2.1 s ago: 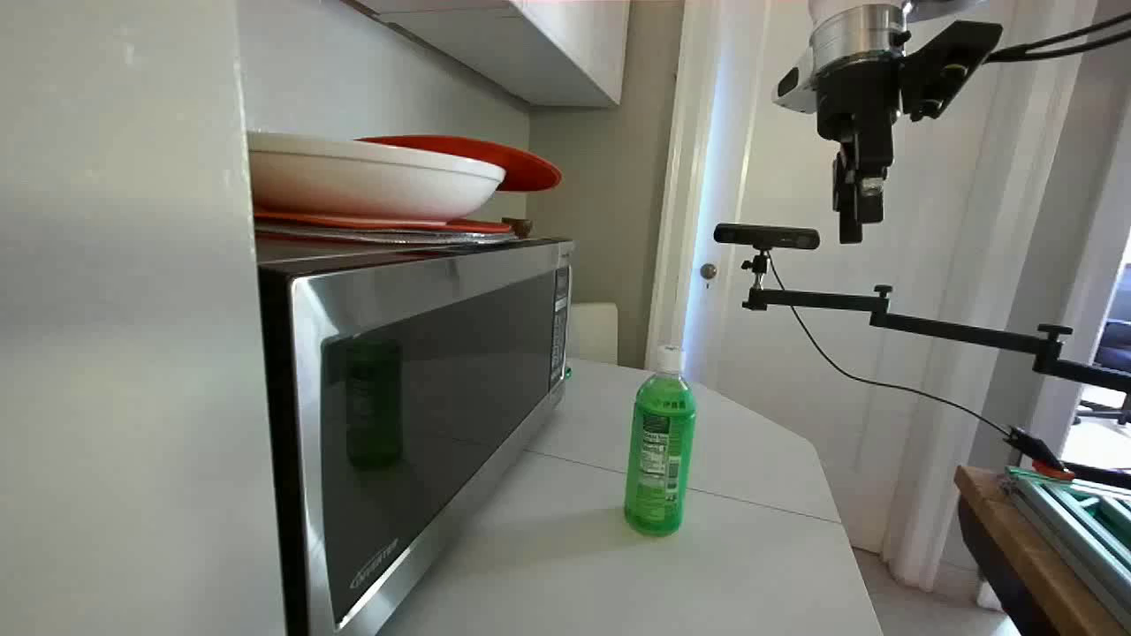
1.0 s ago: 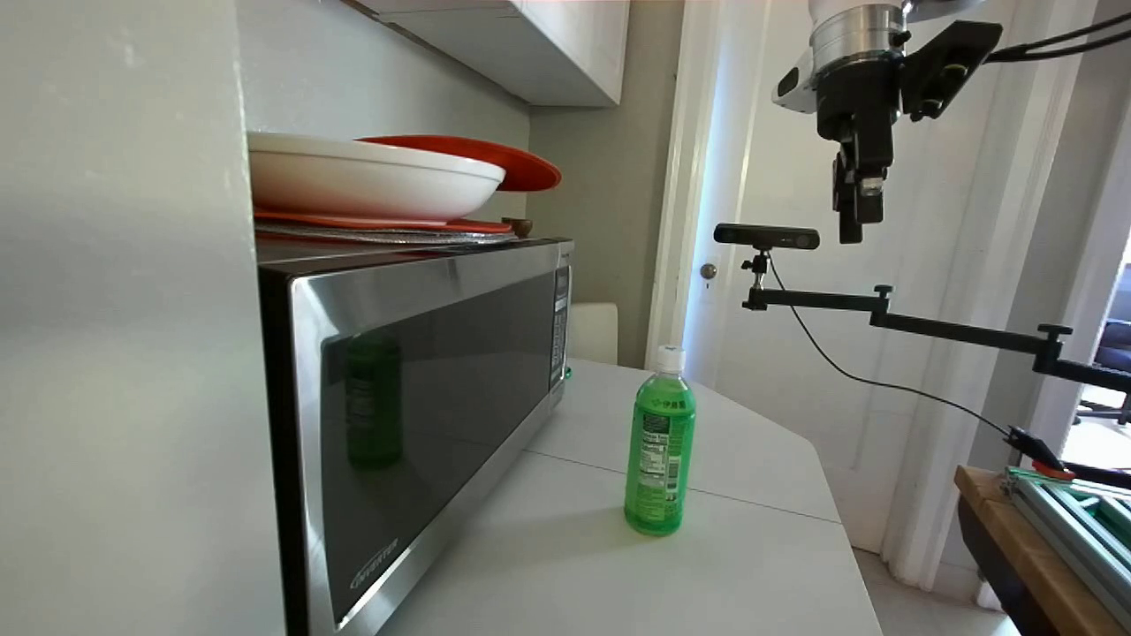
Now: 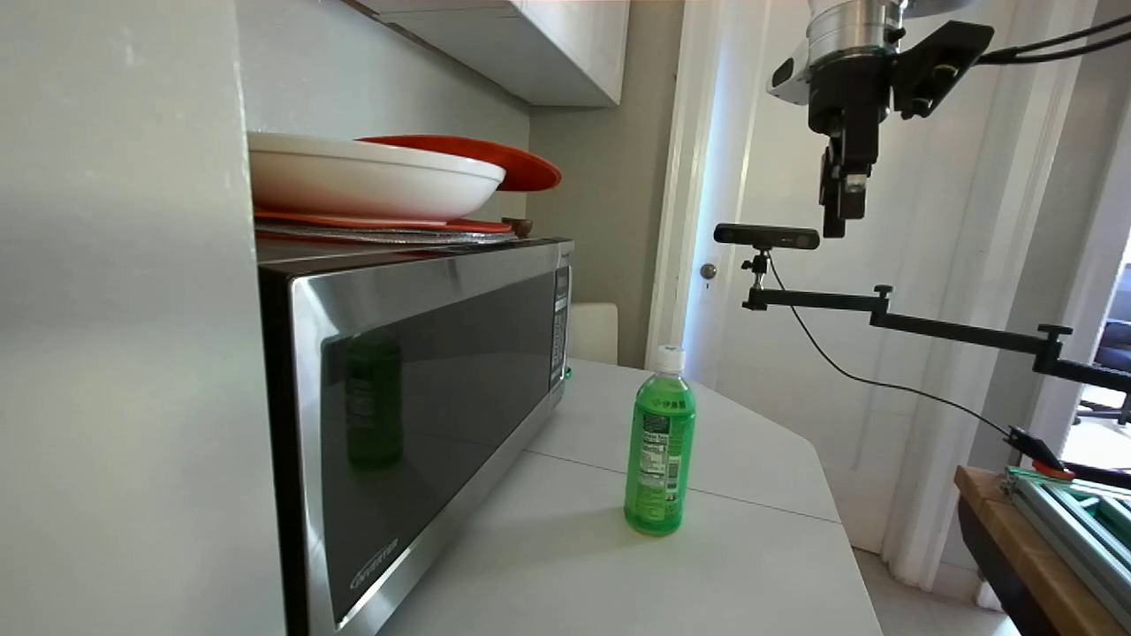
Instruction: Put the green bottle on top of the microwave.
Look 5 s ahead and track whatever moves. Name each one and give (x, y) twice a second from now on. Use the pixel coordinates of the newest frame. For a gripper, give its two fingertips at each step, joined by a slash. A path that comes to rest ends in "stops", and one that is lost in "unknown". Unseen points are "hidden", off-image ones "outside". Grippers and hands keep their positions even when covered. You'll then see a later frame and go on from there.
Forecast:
gripper: (833, 238)/(850, 222) (762, 224)/(768, 208) (737, 264)/(743, 258) (732, 293)/(739, 292) (727, 309)/(738, 313) (716, 322)/(724, 325) (711, 329)/(717, 333) (694, 332)/(697, 338) (663, 355)/(664, 366) stops

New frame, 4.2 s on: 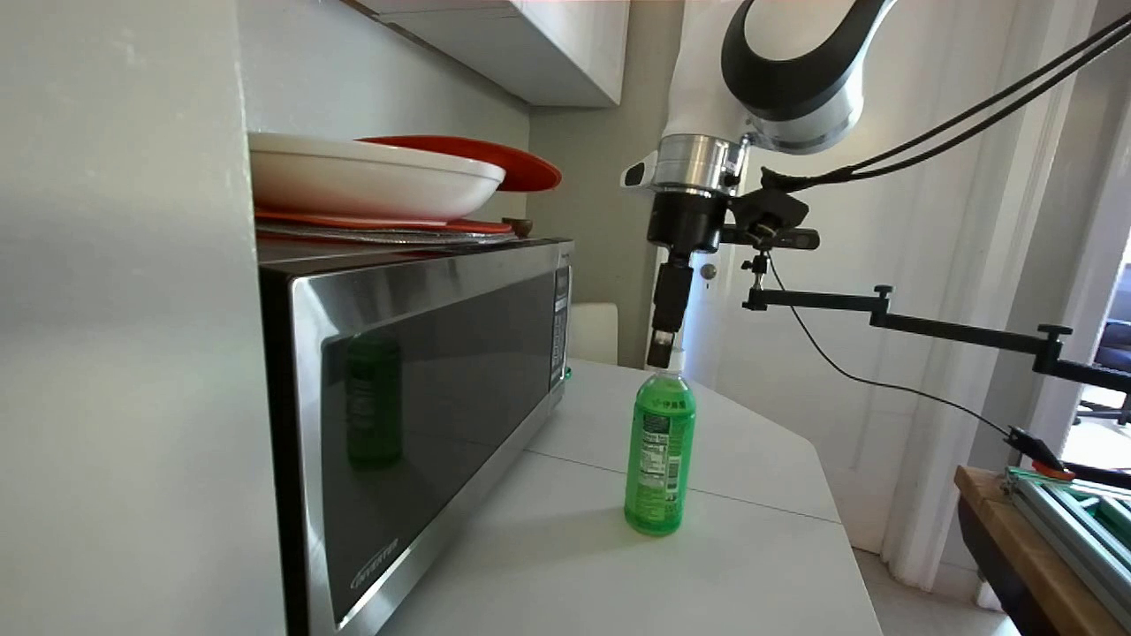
green bottle: (661, 449) (663, 450) (665, 451) (667, 453) (670, 456) (672, 458) (675, 452) (706, 393) (733, 207) (639, 111) (538, 41)
gripper: (658, 358)/(658, 367) (658, 363)/(658, 364) (657, 356)/(658, 362) (660, 342)/(662, 358) (662, 349)/(669, 369) (677, 365)/(687, 382) (678, 374)/(683, 383) (713, 312)/(724, 317) (774, 103)/(802, 95) (693, 17)/outside outside

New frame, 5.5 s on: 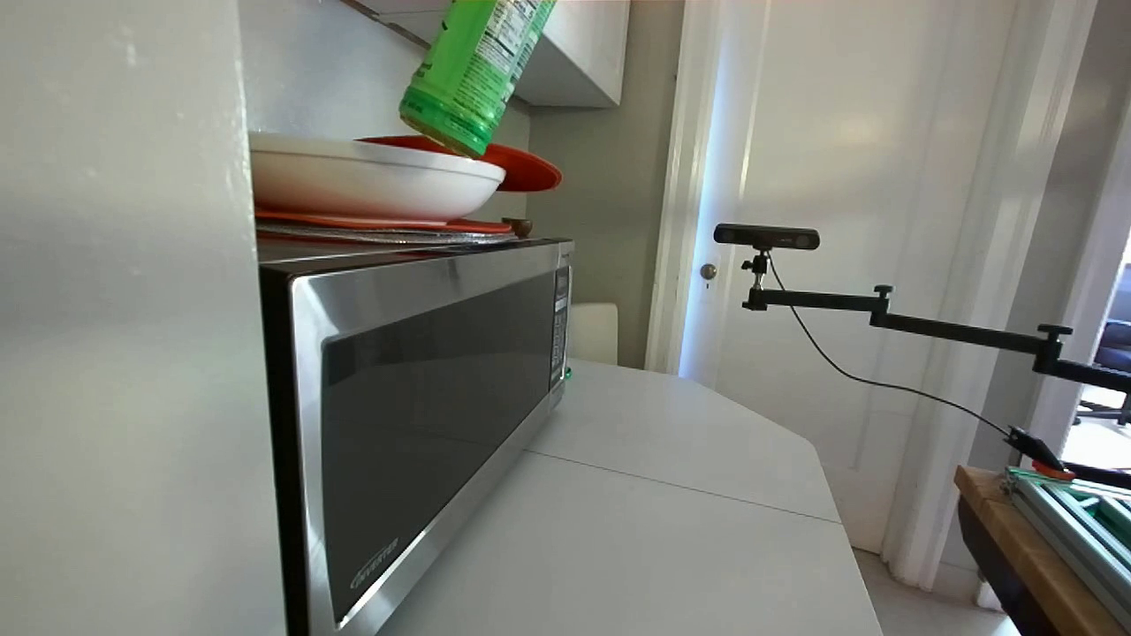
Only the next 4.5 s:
green bottle: (489, 21) (440, 71) (424, 87) (433, 107) (434, 117) stops
gripper: outside outside outside (466, 14)/outside (464, 23)/(460, 3) (458, 22)/outside (458, 6)/outside outside (679, 41)/outside (722, 225)/(743, 215)

